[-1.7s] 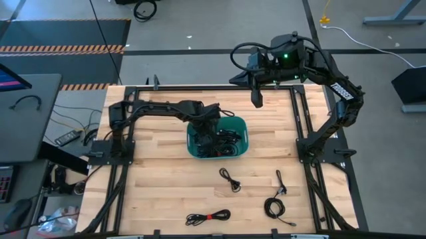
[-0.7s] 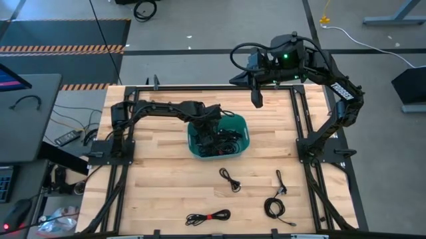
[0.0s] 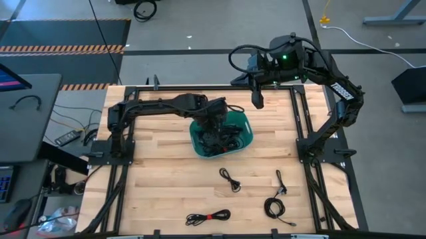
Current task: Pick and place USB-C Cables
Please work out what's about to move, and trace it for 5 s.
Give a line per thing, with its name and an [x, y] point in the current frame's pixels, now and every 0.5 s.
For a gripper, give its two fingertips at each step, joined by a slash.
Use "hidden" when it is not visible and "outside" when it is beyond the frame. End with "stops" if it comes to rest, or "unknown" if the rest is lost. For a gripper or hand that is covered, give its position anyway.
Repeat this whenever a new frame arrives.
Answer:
short bundled black cable: [281, 182] [281, 182] [281, 182] [281, 182] [281, 182] [281, 182] [281, 182] [282, 182] [271, 174] [242, 152] [231, 131]
round coiled black cable: [275, 208] [275, 208] [275, 208] [275, 208] [275, 208] [275, 208] [275, 208] [275, 208] [273, 208] [267, 206] [266, 205]
robot's left gripper: [215, 127]/[217, 135] [205, 120]/[206, 129] [189, 117]/[193, 127] [169, 103]/[176, 114] [168, 100]/[174, 111] stops
robot's right gripper: [231, 85]/[231, 84] [250, 107]/[250, 107] [266, 128]/[266, 128] [267, 160]/[267, 160] [265, 179]/[267, 178] [276, 182]/[285, 180] [278, 180]/[286, 178] [280, 180]/[286, 179] [278, 181]/[279, 181] [234, 153]/[234, 153] [227, 124]/[227, 123]

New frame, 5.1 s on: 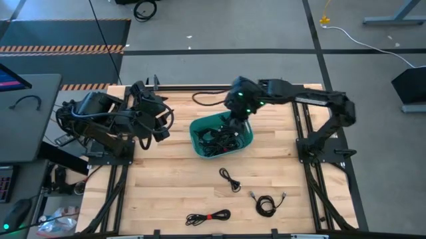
robot's right gripper: [226, 124]/[226, 123] [222, 126]/[221, 125] [224, 129]/[224, 128] [224, 124]/[223, 124] [227, 127]/[226, 127] [224, 130]/[224, 129] [226, 132]/[225, 127] [216, 122]/[216, 116] [228, 127]/[229, 120] [239, 146]/[241, 139] [255, 177]/[258, 170]

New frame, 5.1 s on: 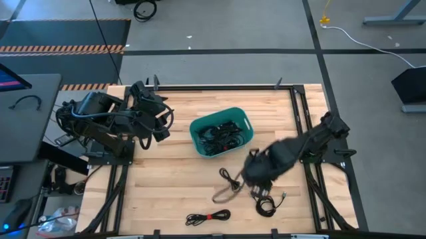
round coiled black cable: [266, 205] [266, 205] [266, 205] [266, 205] [255, 194] [244, 182] [234, 167] [226, 137] [217, 136] [214, 138] [213, 139]
robot's right gripper: [263, 185]/[266, 177] [264, 206]/[269, 200] [267, 209]/[275, 200] [265, 207]/[272, 199] [270, 203]/[275, 198] [267, 202]/[267, 201] [234, 160]/[234, 159] [225, 123]/[225, 122] [212, 129]/[212, 128] [204, 134]/[205, 133] [212, 135]/[212, 134]

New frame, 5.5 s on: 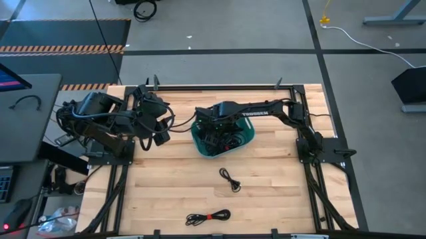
small looped black cable: [230, 180] [230, 180] [230, 180] [230, 180] [230, 180] [230, 180] hidden hidden hidden hidden [242, 199]
robot's left gripper: [170, 105]/[175, 116] [170, 105]/[175, 116] [170, 105]/[175, 116] [177, 116]/[181, 127] [205, 154]/[203, 165] [219, 161]/[216, 171] [234, 178]/[229, 186] [233, 177]/[227, 184] [231, 177]/[229, 180] [238, 178]/[238, 179] [241, 156]/[241, 156]
robot's right gripper: [213, 130]/[213, 130] [210, 133]/[212, 128] [201, 120]/[203, 114] [219, 99]/[222, 92] [245, 83]/[248, 78] [242, 94]/[244, 89] [257, 103]/[252, 96] [279, 97]/[272, 90] [273, 96]/[266, 89] stops

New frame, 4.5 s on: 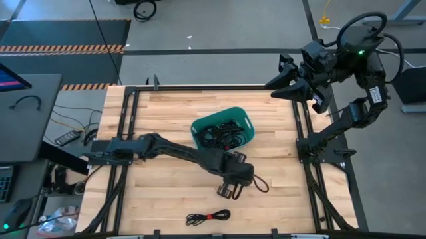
small looped black cable: hidden [242, 199] [242, 200] [242, 200] [242, 200] [242, 200] [242, 200] [242, 200] [242, 200] [247, 199] [252, 183]
robot's left gripper: [238, 178]/[238, 179] [241, 156]/[241, 156] [232, 179]/[232, 179] [235, 193]/[235, 193] [234, 198]/[234, 198] [233, 196]/[231, 199] [233, 192]/[229, 199] [238, 188]/[233, 196] [236, 193]/[231, 200] [237, 196]/[237, 197] [243, 185]/[243, 186]

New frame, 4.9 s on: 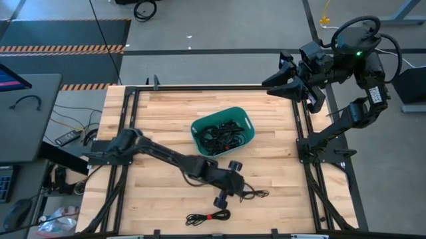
small looped black cable: [254, 194] [244, 139] [238, 133] [232, 128] [226, 122] [222, 125] [222, 127] stops
robot's left gripper: [242, 190]/[242, 191] [233, 143]/[233, 144] [222, 117]/[222, 117] [221, 115]/[221, 116] [218, 120]/[218, 120] [217, 120]/[217, 121] [217, 123]/[217, 123] [218, 123]/[218, 125] [215, 122]/[215, 128] [208, 156]/[207, 164] [197, 195]/[197, 204]
robot's right gripper: [268, 92]/[263, 85] [268, 92]/[263, 85] [268, 92]/[263, 85] [268, 93]/[263, 85] [268, 91]/[263, 84] [268, 92]/[263, 84] [269, 94]/[264, 86] [269, 94]/[263, 87] [268, 95]/[263, 88] [268, 97]/[263, 89] [269, 101]/[264, 93]

